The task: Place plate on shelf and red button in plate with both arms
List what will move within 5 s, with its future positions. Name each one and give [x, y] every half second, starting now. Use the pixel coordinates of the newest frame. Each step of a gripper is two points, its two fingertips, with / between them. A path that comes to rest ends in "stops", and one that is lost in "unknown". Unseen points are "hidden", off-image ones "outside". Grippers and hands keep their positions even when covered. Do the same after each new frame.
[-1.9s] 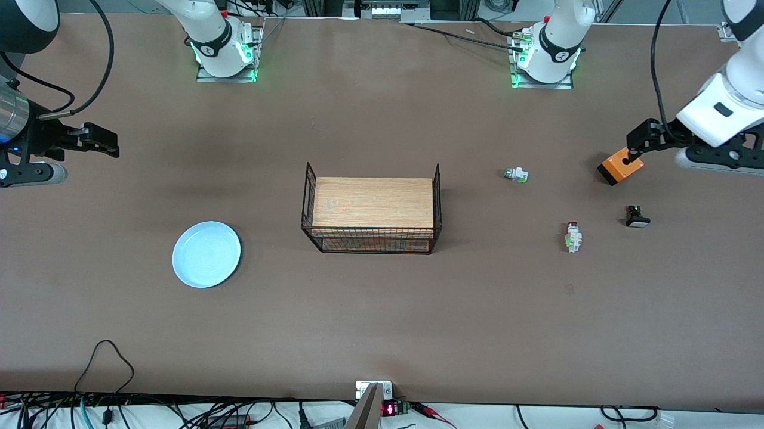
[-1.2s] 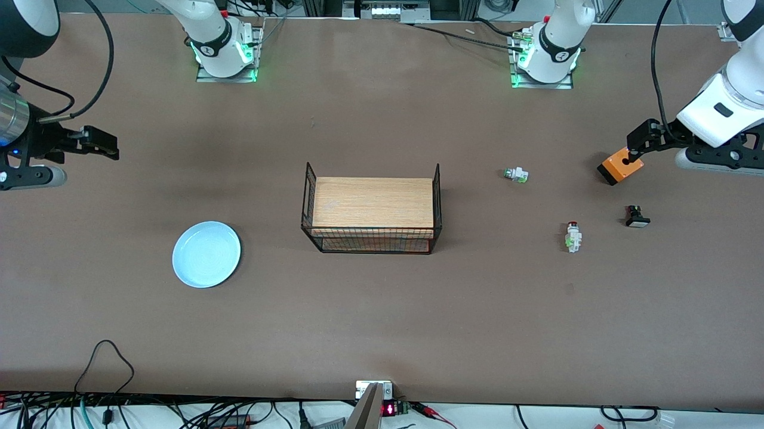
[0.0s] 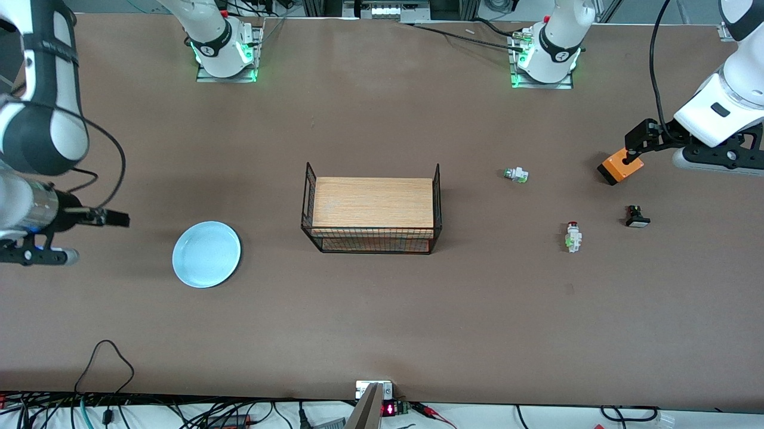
light blue plate: [207, 254] [207, 254] [207, 254] [207, 254] [207, 254] [207, 255] [207, 258] [208, 262] [208, 265] [199, 256] [169, 227]
robot's right gripper: [84, 219]/[126, 223] [116, 234]/[150, 243] [143, 247]/[172, 256] [144, 253]/[171, 261] [157, 259]/[185, 265] [166, 261]/[188, 266] [169, 261]/[184, 265] [179, 255]/[180, 255] [175, 257]/[176, 257] [164, 248]/[164, 248] [130, 216]/[131, 216]

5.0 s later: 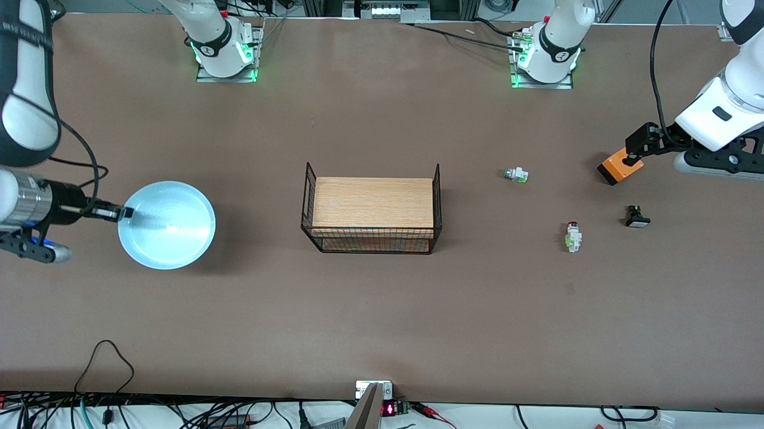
light blue plate: [167, 225] [200, 210] [252, 197] [309, 189] [324, 169] [350, 165] [365, 179] [373, 191] [374, 198] [374, 201] [386, 193]
robot's right gripper: [129, 213]/[130, 214] [162, 188]/[163, 189] [217, 170]/[219, 170] [283, 158]/[284, 159] [293, 139]/[293, 140] [324, 136]/[325, 137] [339, 152]/[340, 153] [349, 167]/[350, 168] [349, 173]/[350, 174] [348, 178]/[349, 179] [337, 179]/[353, 193]

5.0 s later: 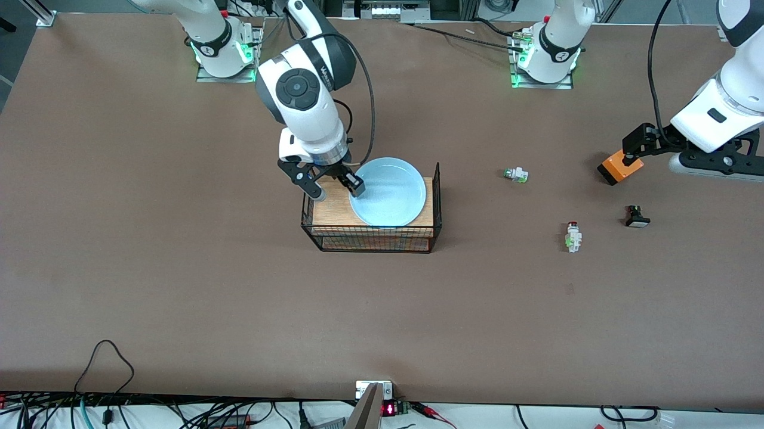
red button with white-green body: [573, 237] [573, 237] [573, 237] [573, 237] [573, 237] [572, 237] [563, 223] [548, 199] [537, 181] hidden hidden
robot's left gripper: [627, 162]/[677, 168] [628, 162]/[678, 168] [626, 163]/[674, 168] [599, 200]/[639, 204] [581, 237]/[615, 238] [562, 240]/[593, 241] [568, 239]/[579, 239] [572, 222]/[585, 223] [507, 171]/[522, 174] [398, 162]/[412, 168] [380, 187]/[392, 193]
robot's right gripper: [337, 178]/[354, 194] [317, 159]/[341, 186] [240, 158]/[278, 176] [104, 189]/[153, 188] [47, 182]/[98, 176] [65, 176]/[116, 169] [55, 187]/[107, 180] [47, 178]/[100, 170] [42, 167]/[96, 160] [51, 146]/[100, 139] [57, 148]/[106, 140]

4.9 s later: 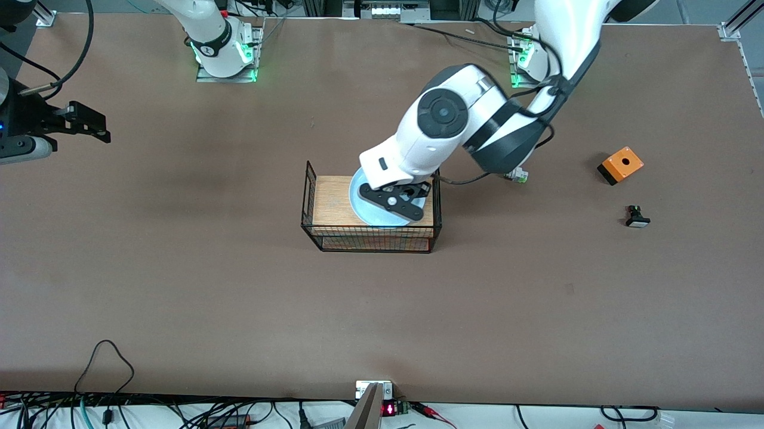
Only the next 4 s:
robot's left gripper: [382, 186]/[395, 192] [383, 195]/[394, 201] [374, 197]/[392, 209] [371, 183]/[405, 202] [410, 136]/[455, 138] [519, 177]/[567, 169] [619, 176]/[671, 180] [642, 145]/[692, 146] [633, 154]/[680, 158]

